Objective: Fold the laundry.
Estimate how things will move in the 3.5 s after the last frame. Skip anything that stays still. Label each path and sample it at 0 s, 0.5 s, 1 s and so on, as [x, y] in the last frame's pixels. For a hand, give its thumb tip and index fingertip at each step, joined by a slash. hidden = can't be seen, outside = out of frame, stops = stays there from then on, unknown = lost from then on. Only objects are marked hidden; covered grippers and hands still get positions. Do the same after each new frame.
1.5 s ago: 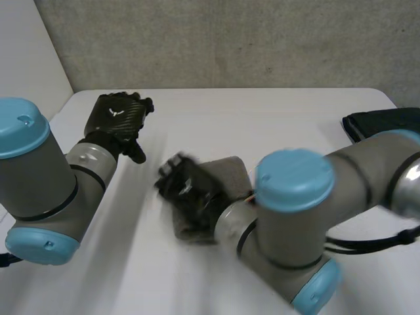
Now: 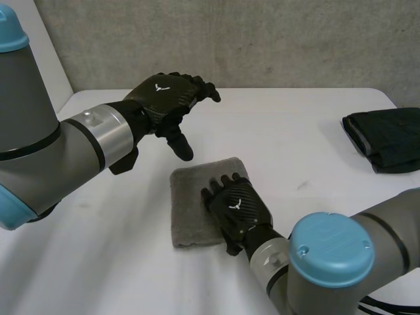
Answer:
folded gray towel: [214, 202] [214, 202] [220, 200] [249, 187] [291, 149] [351, 71] [385, 83] [394, 126]
left black-gloved robot hand: [188, 157]/[218, 100] [189, 160]/[218, 103] [188, 163]/[217, 106] [186, 162]/[213, 106] [184, 163]/[211, 107] [184, 167]/[211, 110] [186, 172]/[212, 116] [188, 177]/[214, 121]
right black-gloved robot hand: [232, 252]/[205, 192] [227, 245]/[202, 192] [229, 235]/[207, 189] [258, 209]/[241, 174] [302, 161]/[287, 132] [368, 82]/[352, 49] [406, 92]/[388, 62] [417, 135]/[400, 108]

